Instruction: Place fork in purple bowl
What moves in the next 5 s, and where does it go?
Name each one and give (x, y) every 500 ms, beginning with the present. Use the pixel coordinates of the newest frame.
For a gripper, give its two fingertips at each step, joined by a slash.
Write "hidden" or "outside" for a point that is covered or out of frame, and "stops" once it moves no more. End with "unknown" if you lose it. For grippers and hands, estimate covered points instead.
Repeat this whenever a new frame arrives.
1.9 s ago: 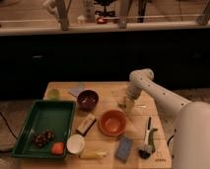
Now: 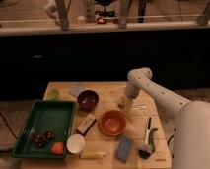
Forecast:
robot's right gripper: (126, 112)/(125, 96) (126, 111)/(125, 96) (127, 111)/(126, 95) (129, 114)/(128, 97) (129, 111)/(129, 103) (130, 107)/(130, 106) (130, 108)/(130, 107) (130, 108)/(130, 107) (130, 104)/(130, 103) (129, 103)/(129, 99) (130, 103)/(128, 91)

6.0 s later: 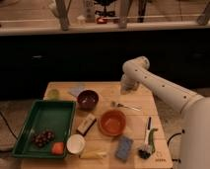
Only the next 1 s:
robot's right gripper: (123, 97)/(122, 91) (124, 104)/(121, 87) (124, 105)/(121, 88)

